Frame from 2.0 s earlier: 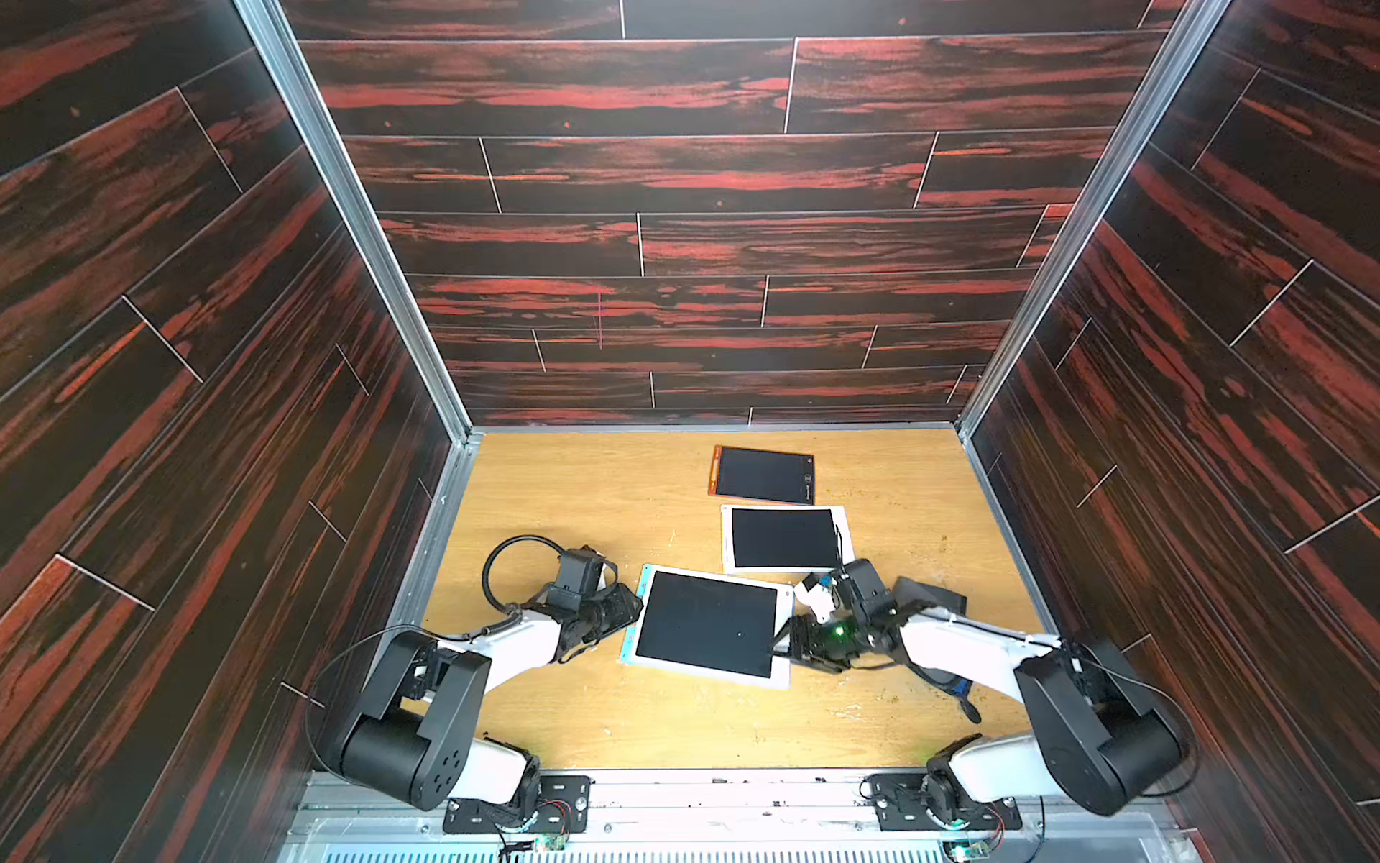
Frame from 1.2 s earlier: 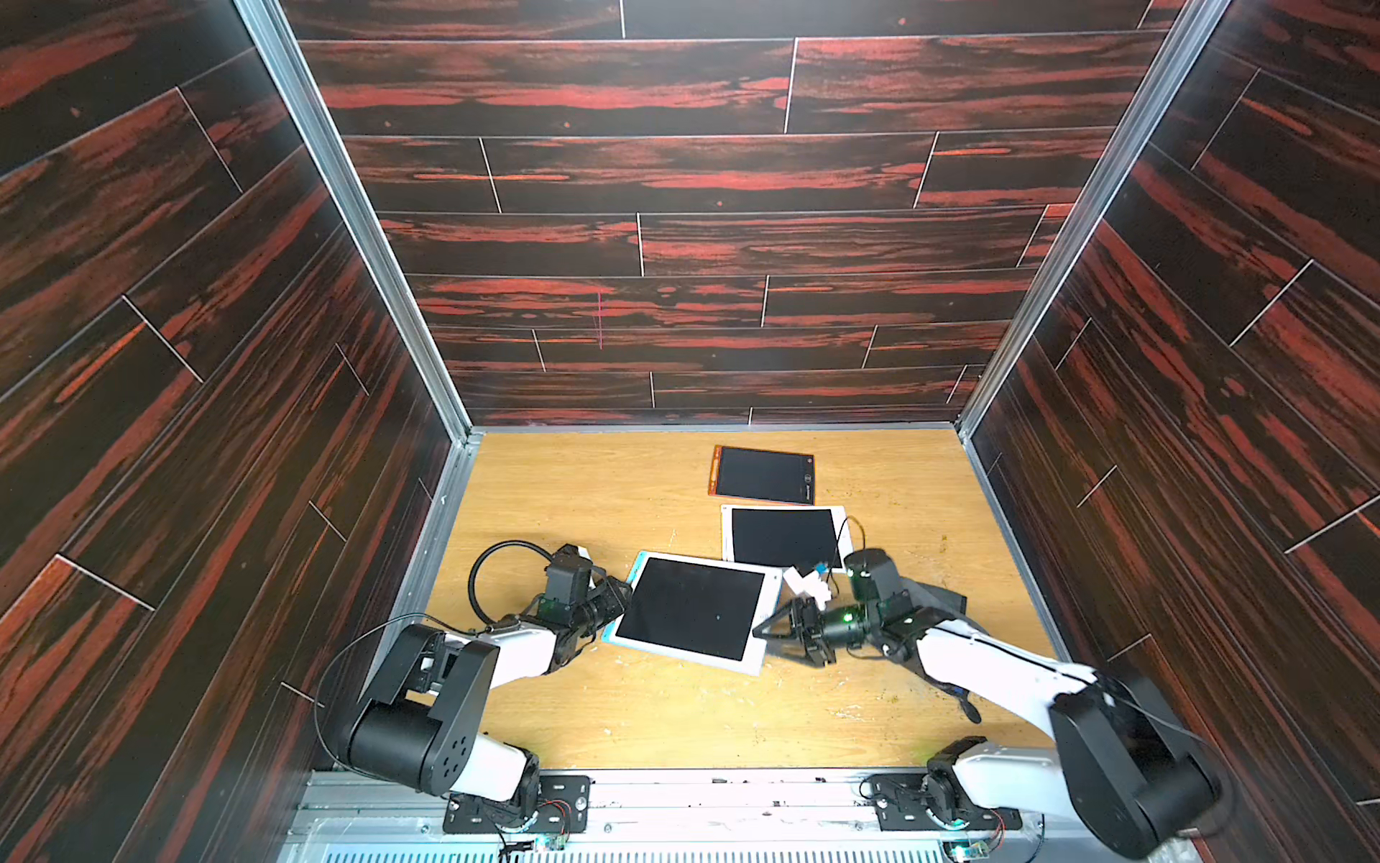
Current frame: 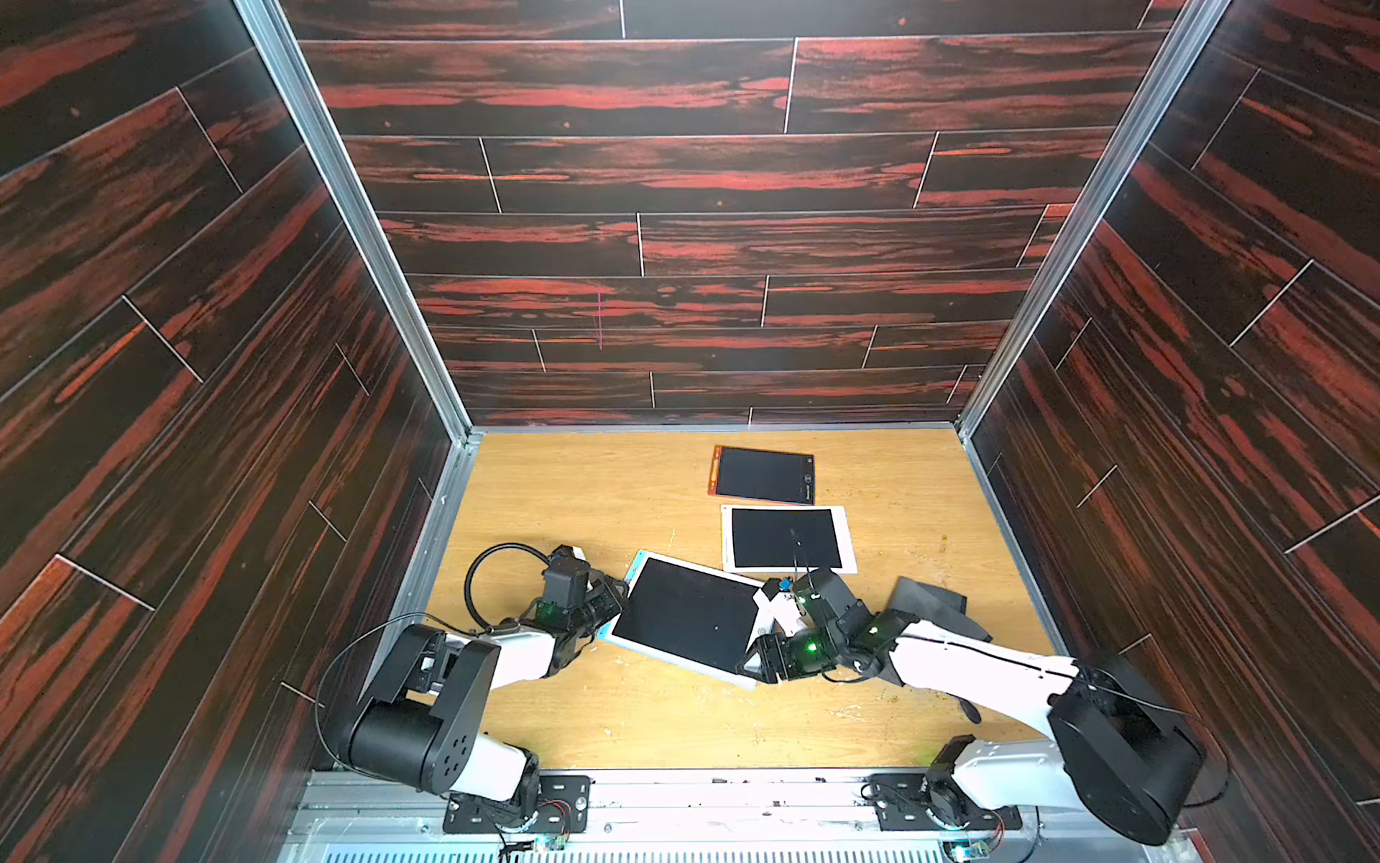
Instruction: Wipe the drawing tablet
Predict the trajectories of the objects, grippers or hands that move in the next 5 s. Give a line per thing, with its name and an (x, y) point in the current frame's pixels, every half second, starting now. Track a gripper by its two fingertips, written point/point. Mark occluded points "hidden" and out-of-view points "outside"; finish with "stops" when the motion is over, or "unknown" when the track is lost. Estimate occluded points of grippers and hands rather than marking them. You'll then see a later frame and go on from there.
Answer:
white and light-blue drawing tablet: (690, 617) (688, 611) (696, 585) (704, 592) (704, 591) (703, 586) (704, 580) (705, 573) (700, 571) (696, 582) (706, 593)
robot's left gripper: (615, 599)/(630, 589) (613, 599)/(628, 589) (630, 612)/(645, 602) (632, 618)/(646, 609) (630, 623)/(645, 614) (619, 602)/(637, 595) (690, 582)/(715, 604) (714, 583)/(731, 613) (701, 610)/(714, 639) (688, 618)/(692, 628) (687, 615)/(688, 617)
robot's right gripper: (735, 669)/(760, 665) (735, 653)/(757, 653) (737, 595)/(745, 601) (732, 606)/(744, 616) (754, 614)/(765, 619) (759, 606)/(760, 607) (754, 583)/(755, 583) (777, 571)/(778, 572) (772, 570)/(773, 571) (773, 575)/(774, 577) (788, 531)/(797, 555)

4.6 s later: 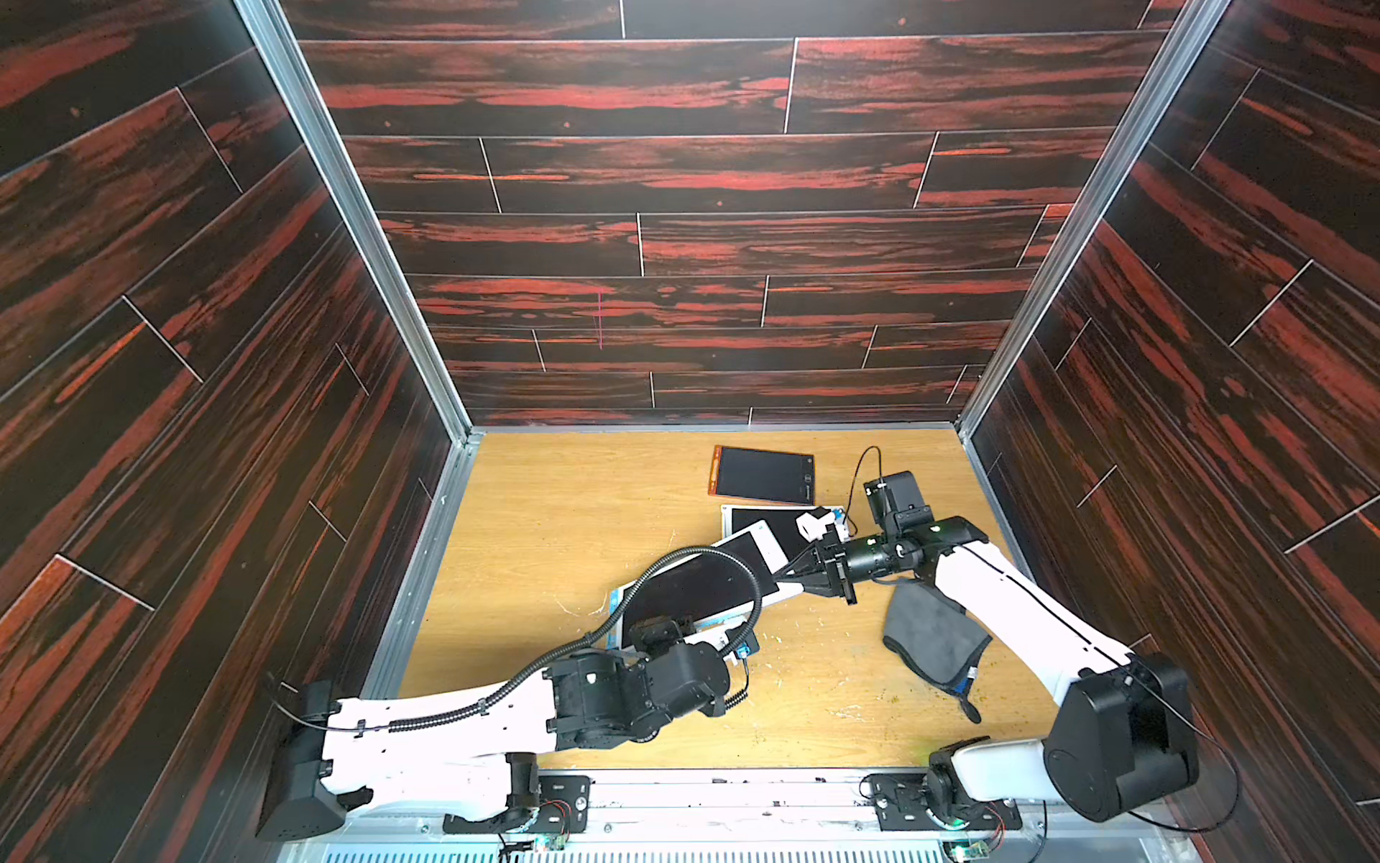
white and light-blue drawing tablet: (696, 587) (709, 595) (722, 604) (719, 631) (701, 654) (705, 656) (704, 655) (703, 654) (701, 651) (697, 646) (687, 639)
gray cloth: (934, 634) (934, 634) (934, 634) (929, 632) (919, 623) (854, 578) (797, 604) (739, 630) (696, 673) (677, 703) (707, 637)
robot's right gripper: (774, 579)/(775, 581) (819, 503)/(831, 526) (933, 572)/(975, 611) (921, 620)/(962, 655) (922, 628)/(926, 631) (853, 572)/(857, 572) (770, 629)/(773, 628) (667, 625)/(670, 625) (733, 687)/(736, 687) (657, 703)/(659, 704) (724, 680)/(726, 682)

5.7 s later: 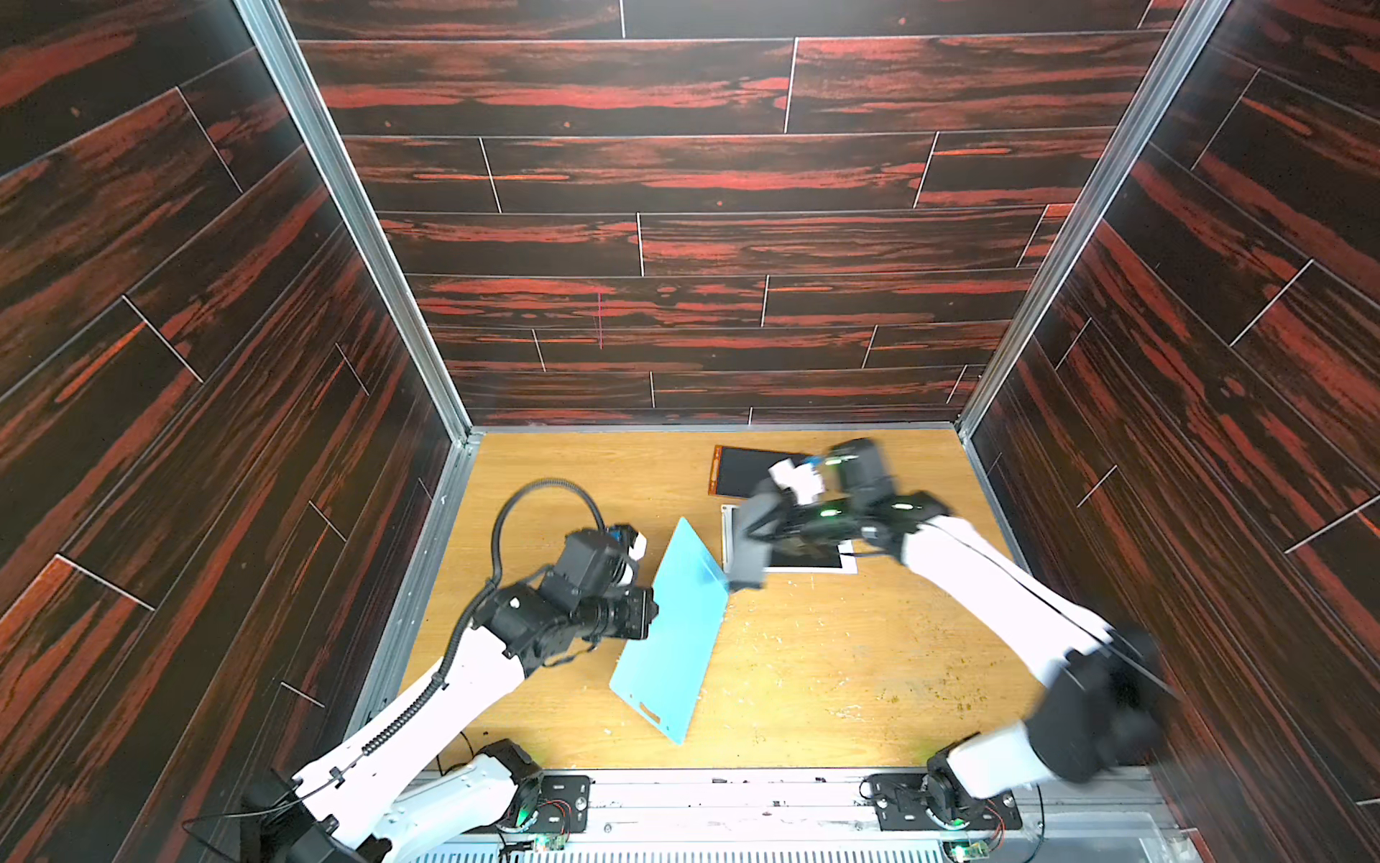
white and light-blue drawing tablet: (673, 630) (659, 616) (645, 603) (660, 606) (658, 617) stops
gray cloth: (750, 544) (799, 563) (848, 583) (845, 593) (830, 600) (778, 605) (740, 594) (724, 591) stops
robot's left gripper: (655, 610)/(657, 611) (635, 579)/(637, 581) (642, 613)/(642, 615) (657, 627)/(655, 637) (661, 621)/(664, 643) (595, 582)/(609, 587) (580, 611)/(587, 608) (583, 624)/(589, 619) (570, 630)/(578, 625) (572, 624)/(576, 622) (576, 618)/(578, 617)
robot's right gripper: (744, 536)/(745, 537) (853, 544)/(856, 544) (855, 572)/(858, 573) (839, 584)/(842, 585) (824, 592)/(826, 592) (770, 606)/(772, 605) (726, 583)/(728, 583) (708, 581)/(711, 580) stops

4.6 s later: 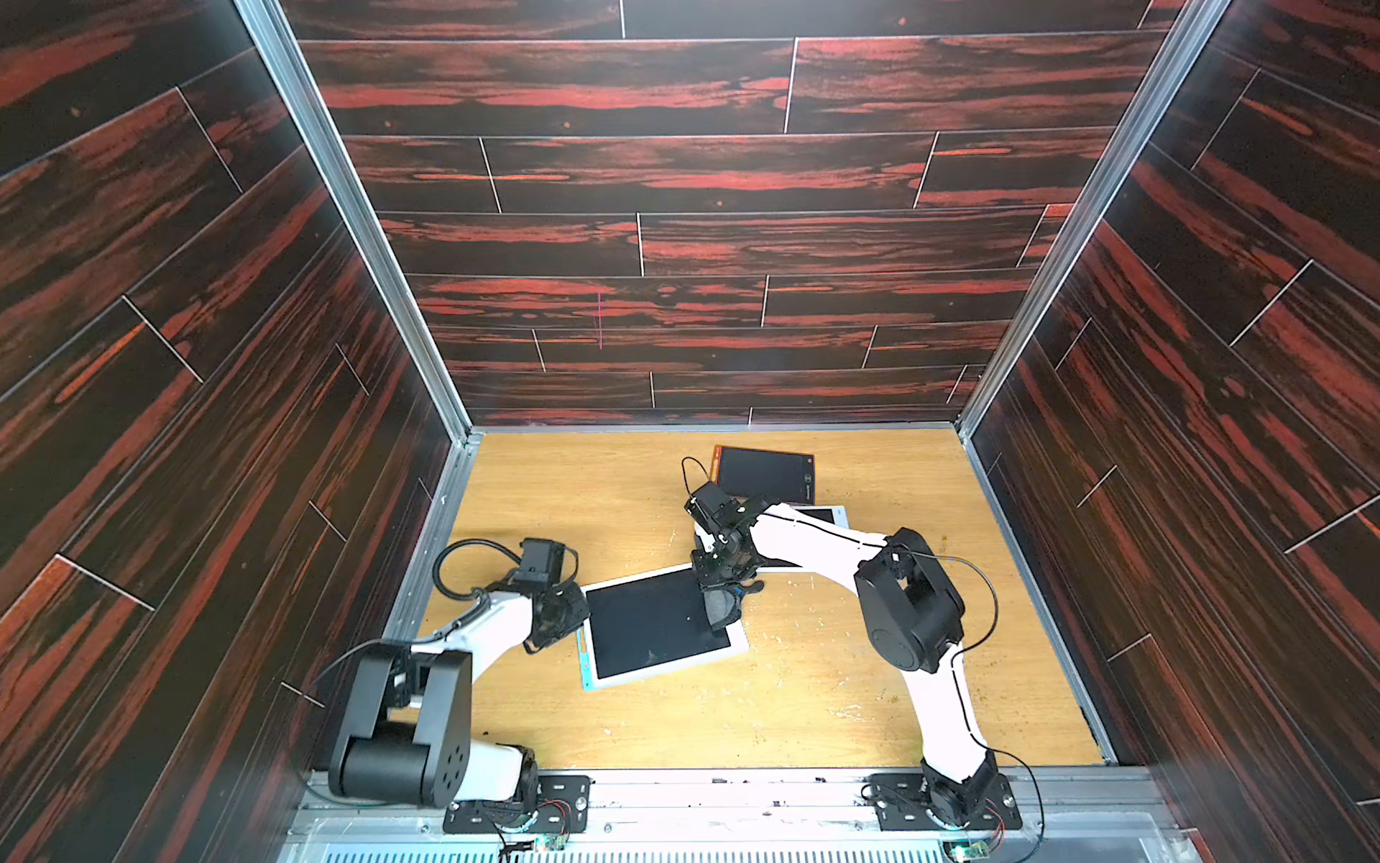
gray cloth: (722, 591) (725, 603) (729, 620) (718, 632) (662, 620) (750, 566) (798, 567) (846, 569) (883, 580) (913, 598) (931, 608)
robot's right gripper: (708, 585)/(710, 585) (700, 586)/(703, 585) (624, 646)/(627, 646) (708, 637)/(711, 638) (641, 636)/(643, 636) (665, 581)/(667, 581) (612, 696)/(614, 696) (739, 622)/(741, 623) (923, 594)/(935, 603) (880, 554)/(937, 576) (779, 571)/(779, 571)

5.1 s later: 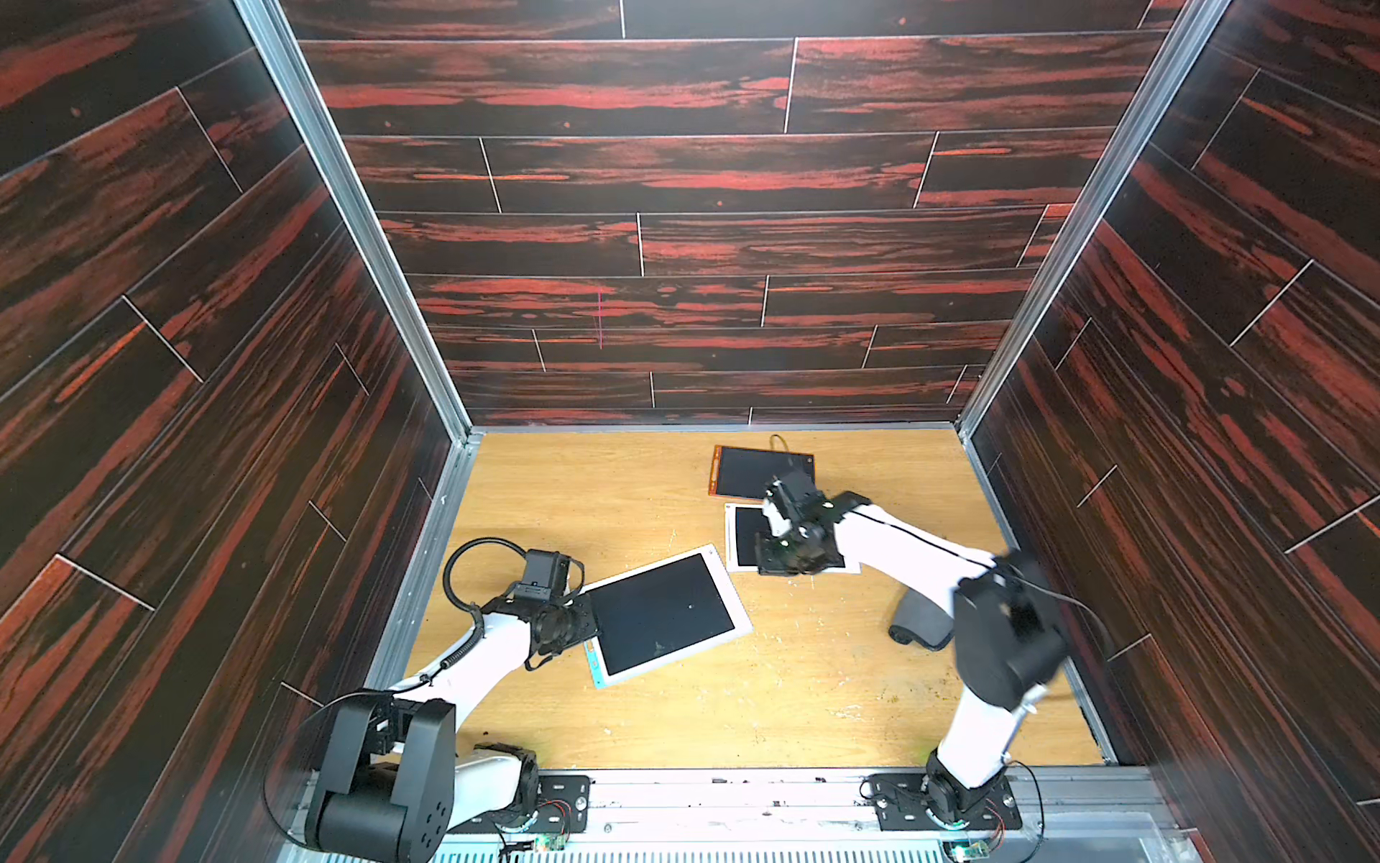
white and light-blue drawing tablet: (662, 615) (662, 615) (662, 615) (662, 615) (662, 615) (662, 615) (662, 615) (662, 615) (660, 614) (653, 590) (643, 533)
robot's left gripper: (578, 630)/(599, 621) (579, 630)/(599, 621) (580, 630)/(599, 621) (580, 629)/(599, 622) (580, 629)/(599, 622) (580, 629)/(599, 622) (580, 629)/(599, 622) (579, 626)/(597, 619) (568, 622)/(587, 614) (551, 622)/(571, 612) (545, 626)/(565, 615)
robot's right gripper: (764, 567)/(765, 567) (736, 576)/(737, 576) (734, 584)/(735, 584) (727, 581)/(728, 581) (727, 583)/(727, 583) (727, 586)/(728, 585) (725, 584)/(725, 584) (731, 615)/(767, 605) (668, 682)/(706, 663) (626, 657)/(665, 643) (600, 576)/(636, 573)

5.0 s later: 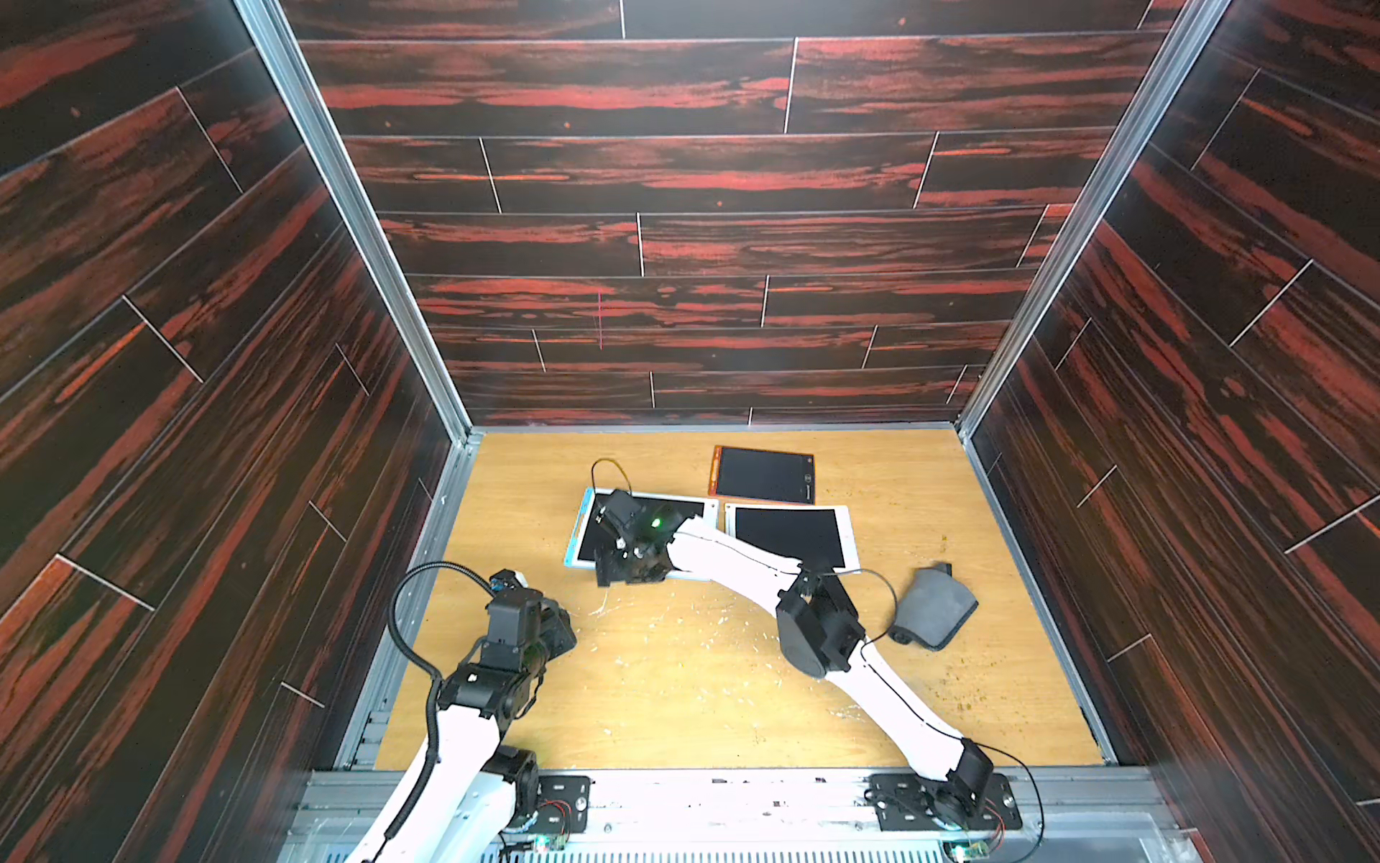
robot's left gripper: (545, 626)/(565, 615) (557, 623)/(578, 612) (670, 456)/(689, 449) (700, 465)/(718, 458) (720, 465)/(737, 456) (733, 471)/(750, 463) (734, 476)/(749, 469) (734, 488)/(748, 481) (735, 488)/(749, 481) (729, 492)/(743, 484) (723, 499)/(736, 492)
robot's right gripper: (600, 576)/(636, 573) (775, 431)/(810, 443) (815, 439)/(844, 457) (799, 460)/(824, 479) (791, 466)/(812, 485) (828, 469)/(849, 492) (819, 469)/(837, 493) (818, 478)/(838, 501) (825, 478)/(844, 501) (817, 479)/(836, 501) (810, 497)/(830, 517)

